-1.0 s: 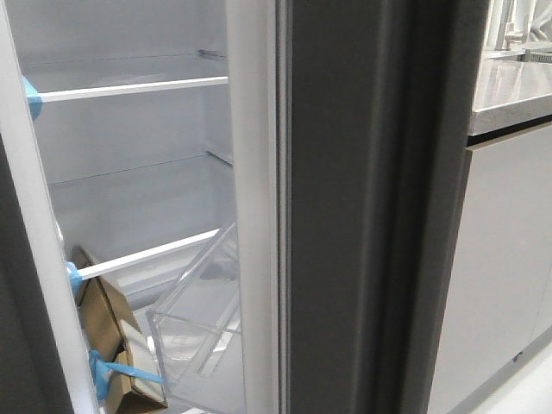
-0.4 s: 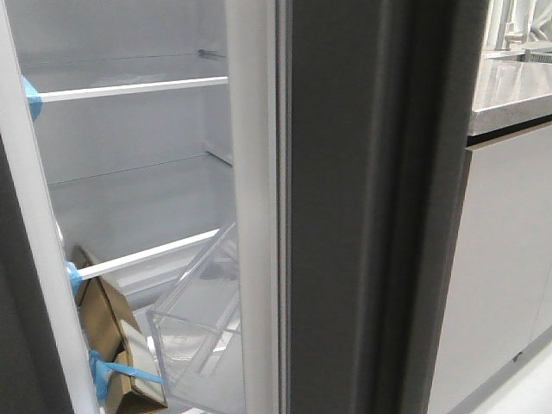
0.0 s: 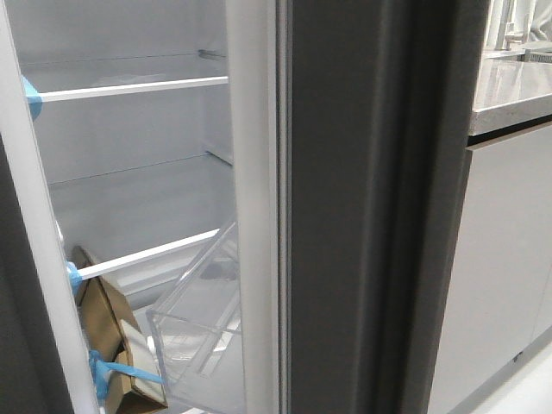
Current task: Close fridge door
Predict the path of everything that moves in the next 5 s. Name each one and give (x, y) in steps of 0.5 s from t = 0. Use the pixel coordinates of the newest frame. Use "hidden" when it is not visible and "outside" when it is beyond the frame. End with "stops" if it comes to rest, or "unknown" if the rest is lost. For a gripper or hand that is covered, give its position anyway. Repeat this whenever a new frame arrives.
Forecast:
dark gray fridge door: (345, 207) (345, 207) (345, 207) (345, 207) (332, 206) (316, 206) (300, 205) (280, 201) (248, 195) (225, 195) (219, 196)

